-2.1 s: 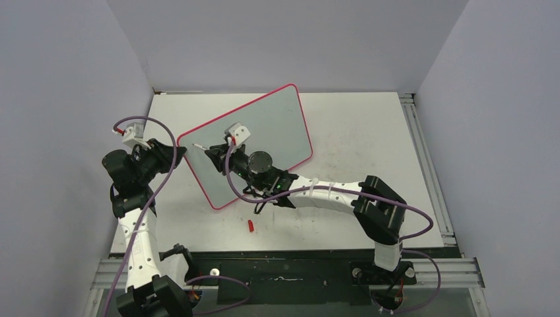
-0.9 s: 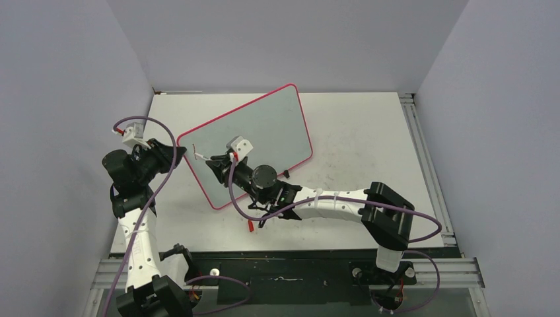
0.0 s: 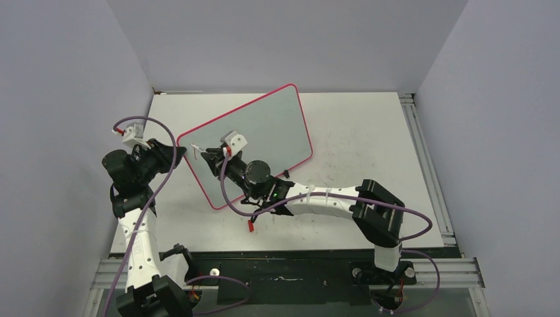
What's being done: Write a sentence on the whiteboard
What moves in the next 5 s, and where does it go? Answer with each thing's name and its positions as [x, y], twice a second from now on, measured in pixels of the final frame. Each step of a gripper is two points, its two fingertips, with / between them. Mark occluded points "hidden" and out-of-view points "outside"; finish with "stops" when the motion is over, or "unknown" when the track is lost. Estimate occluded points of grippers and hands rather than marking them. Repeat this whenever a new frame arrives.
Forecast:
white marker with red tip: [205, 152] [203, 154] [205, 152] [212, 155] [216, 158] [214, 162] [211, 168] [207, 172] [208, 170] [210, 167] [212, 164]
robot's right gripper: [203, 152]/[206, 149] [202, 153]/[205, 151] [204, 151]/[208, 148] [213, 153]/[216, 151] [216, 157]/[220, 155] [213, 161]/[216, 158] [210, 167]/[213, 164] [206, 169]/[209, 167] [208, 168]/[211, 165] [210, 163]/[213, 161] [213, 159]/[216, 157]

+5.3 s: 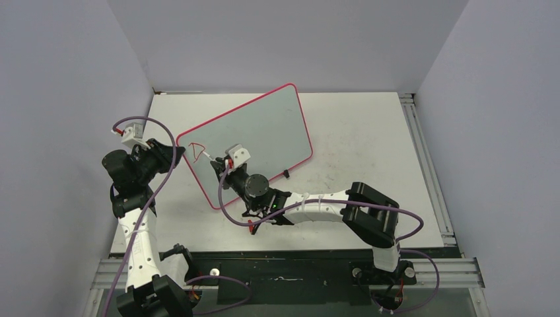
white marker with red tip: [213, 162] [224, 162] [242, 155] [236, 155] [225, 157] [222, 155] [220, 154] [219, 153] [220, 152] [221, 161] [221, 162]
robot's right gripper: [213, 159]/[217, 157] [223, 162]/[226, 159] [245, 157]/[248, 154] [234, 161]/[237, 158] [223, 157]/[225, 154] [221, 153]/[223, 150] [218, 150]/[220, 148] [218, 151]/[221, 149] [219, 150]/[222, 147] [221, 159]/[224, 156] [221, 160]/[224, 158]

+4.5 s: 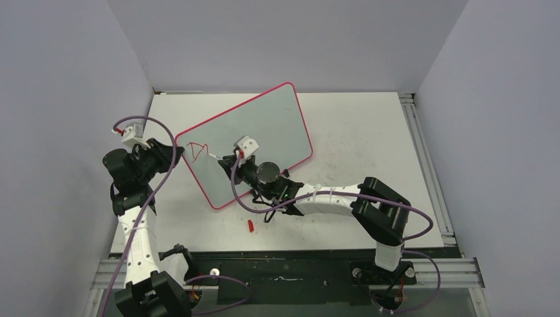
white marker with red tip: [221, 161] [221, 162] [222, 160] [223, 156] [224, 152] stops
robot's right gripper: [221, 159]/[224, 156] [221, 160]/[224, 158] [221, 157]/[224, 154] [222, 152]/[225, 150] [222, 152]/[225, 150] [223, 151]/[226, 148] [225, 150]/[228, 148] stops

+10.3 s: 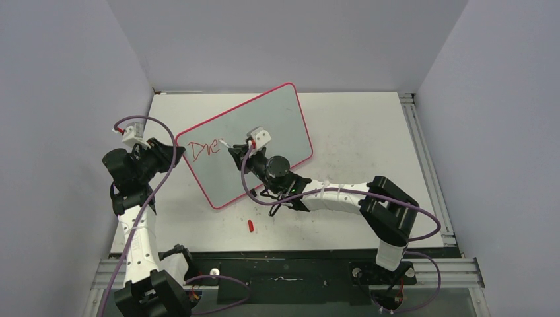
white marker with red tip: [231, 148] [231, 152] [232, 156] [232, 156] [233, 149] [235, 148] [236, 152] [238, 156] [241, 152] [243, 146] [241, 146]
robot's right gripper: [231, 147]/[234, 145] [230, 151]/[234, 148] [232, 157]/[235, 155] [233, 155]/[236, 153] [233, 147]/[236, 145] [234, 145]/[237, 143] [235, 152]/[238, 150] [239, 155]/[242, 153] [241, 153]/[245, 151] [244, 144]/[247, 142] [240, 146]/[243, 144]

